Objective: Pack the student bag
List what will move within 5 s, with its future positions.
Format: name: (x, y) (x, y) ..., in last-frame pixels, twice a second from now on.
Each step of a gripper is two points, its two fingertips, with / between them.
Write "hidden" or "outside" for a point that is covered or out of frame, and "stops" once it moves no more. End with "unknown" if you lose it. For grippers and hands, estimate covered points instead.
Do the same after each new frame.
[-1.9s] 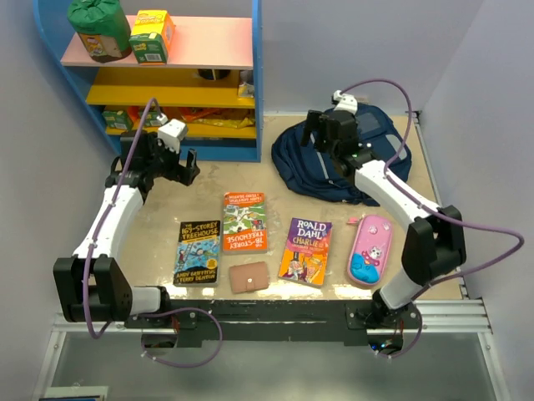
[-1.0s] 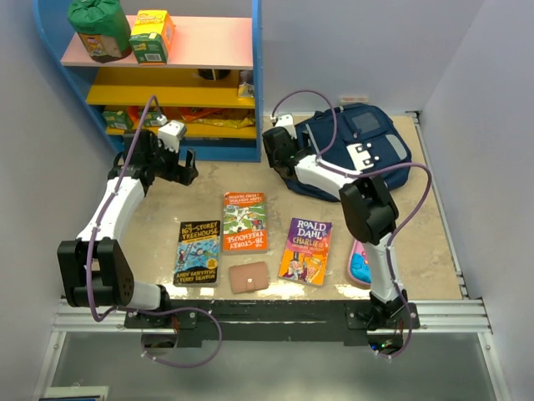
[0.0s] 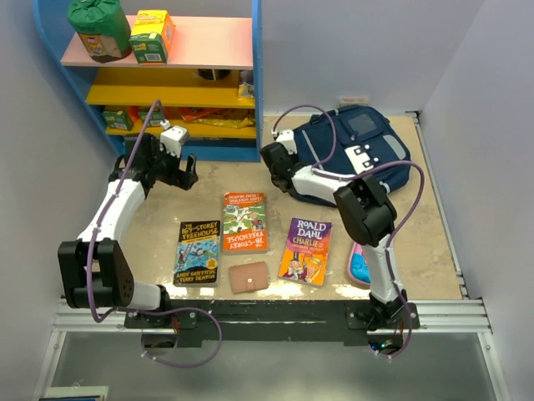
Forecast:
navy blue backpack: (345, 155) (350, 155) (298, 191) (286, 214) (286, 219) (286, 219) (284, 218) (282, 217) (270, 200) (220, 207) (208, 224)
brown leather wallet: (249, 277) (249, 277) (249, 277) (249, 277) (249, 277) (249, 277) (249, 277) (249, 278) (252, 280) (256, 280) (259, 280)
robot's left gripper: (174, 168)/(197, 178) (175, 168)/(197, 178) (175, 168)/(197, 179) (176, 168)/(199, 180) (211, 175)/(229, 190) (223, 176)/(240, 188) (233, 180)/(248, 193) (246, 189)/(247, 189) (234, 180)/(234, 180) (182, 186)/(182, 186) (147, 200)/(168, 216)
robot's right gripper: (293, 168)/(295, 168) (307, 146)/(307, 146) (271, 175)/(271, 175) (248, 258)/(265, 231) (312, 187)/(342, 191) (333, 201)/(358, 211) (339, 201)/(341, 202) (339, 200)/(340, 201) (328, 169)/(329, 170) (268, 173)/(269, 173) (229, 185)/(229, 185)

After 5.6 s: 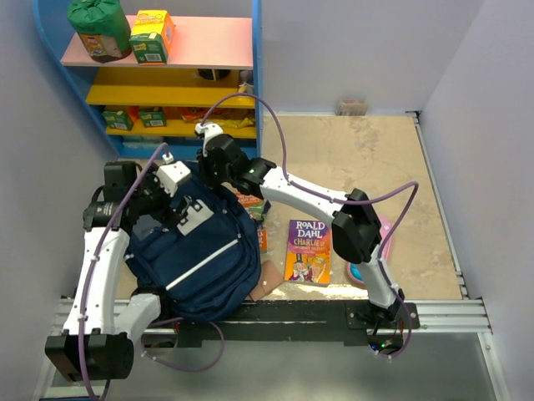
navy blue backpack: (195, 244) (196, 245) (196, 246) (197, 245) (198, 242) (202, 238) stops
robot's left gripper: (166, 191)/(187, 213) (198, 212)/(211, 233) (200, 213)/(215, 232) (213, 221)/(216, 224) (219, 218)/(219, 218) (224, 209)/(224, 209) stops
robot's right gripper: (200, 175)/(200, 175) (213, 182)/(227, 177) (244, 208)/(255, 204) (240, 210)/(249, 206) (251, 206)/(251, 206) (267, 202)/(283, 200) (252, 224)/(263, 223) (251, 221)/(259, 221) (249, 222)/(256, 221) (250, 225)/(254, 225) (254, 224)/(254, 224)

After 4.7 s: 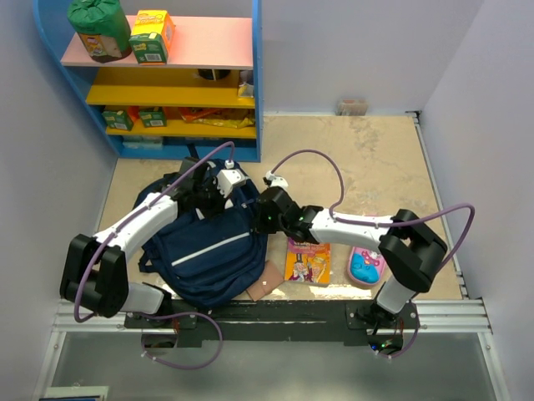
robot's right gripper: (252, 225)/(253, 225) (257, 225)/(257, 225) (265, 243)/(266, 242) (252, 221)/(259, 209) (261, 227)/(265, 209) (257, 236)/(258, 220) (257, 234)/(257, 230) (258, 233)/(258, 233) (251, 253)/(251, 253) (245, 265)/(245, 265) (229, 272)/(229, 272)

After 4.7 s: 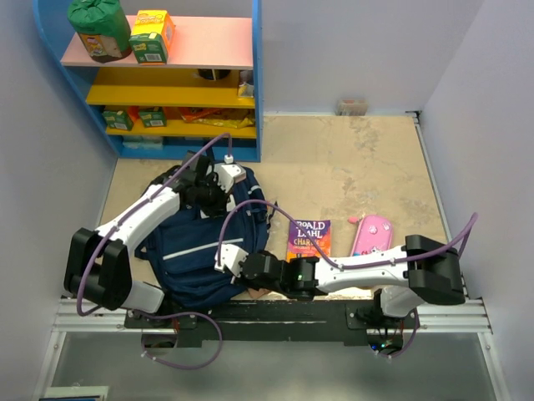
navy blue backpack: (206, 238) (214, 232) (218, 226) (219, 223) (219, 221) (219, 221) (218, 215) stops
brown leather wallet: (263, 281) hidden hidden hidden (264, 279) (264, 279) (262, 278) (262, 278) (259, 280) (265, 278) (258, 259)
robot's left gripper: (226, 212)/(226, 212) (233, 205)/(233, 205) (239, 200)/(239, 200) (242, 194)/(242, 194) (230, 179)/(242, 194) (234, 225)/(239, 248) (228, 230)/(230, 240) (228, 223)/(228, 223) (229, 219)/(229, 219) (229, 219)/(229, 219) (231, 213)/(231, 213)
robot's right gripper: (237, 272)/(237, 272) (211, 270)/(211, 270) (188, 270)/(188, 270) (180, 277)/(189, 262) (247, 233)/(260, 226) (267, 263)/(279, 256) (264, 270)/(276, 264) (263, 274)/(277, 267) (260, 272)/(270, 266) (270, 267)/(270, 267) (265, 247)/(265, 247)

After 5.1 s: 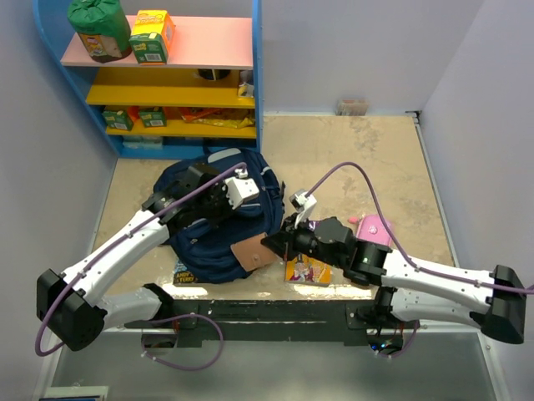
brown leather wallet: (254, 251) (244, 229) (244, 233) (242, 235) (238, 223) (234, 221) (234, 222) hidden hidden hidden hidden
robot's left gripper: (231, 212)/(231, 212) (229, 211)/(229, 211) (227, 210)/(227, 210) (230, 212)/(230, 212) (231, 213)/(231, 213) (230, 211)/(230, 211) (230, 214)/(230, 214) (231, 215)/(231, 215) (231, 214)/(231, 214) (232, 205)/(236, 216) (208, 190)/(216, 204)
robot's right gripper: (262, 240)/(262, 240) (257, 214)/(257, 214) (257, 221)/(257, 221) (258, 229)/(258, 229) (254, 214)/(254, 214) (245, 214)/(257, 221) (252, 226)/(252, 226) (238, 226)/(238, 226) (237, 221)/(237, 221) (247, 230)/(271, 226) (236, 245)/(250, 239)

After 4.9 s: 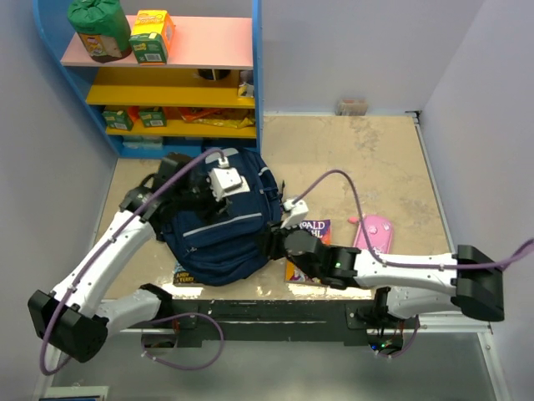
robot's left gripper: (222, 199)/(229, 213) (177, 203)/(182, 217) (178, 221)/(180, 236) (186, 226)/(188, 246) (186, 216)/(188, 239) (184, 214)/(185, 237) (187, 222)/(189, 239) (194, 227)/(195, 228) (199, 220)/(199, 221) (203, 228)/(203, 229) (204, 230)/(205, 231)
robot's right gripper: (253, 238)/(263, 235) (188, 262)/(205, 251) (211, 257)/(225, 250) (221, 241)/(234, 238) (225, 232)/(236, 230) (226, 229)/(236, 228) (227, 227)/(235, 226) (226, 220)/(236, 218) (212, 255)/(230, 248) (204, 247)/(220, 243) (196, 253)/(210, 249)

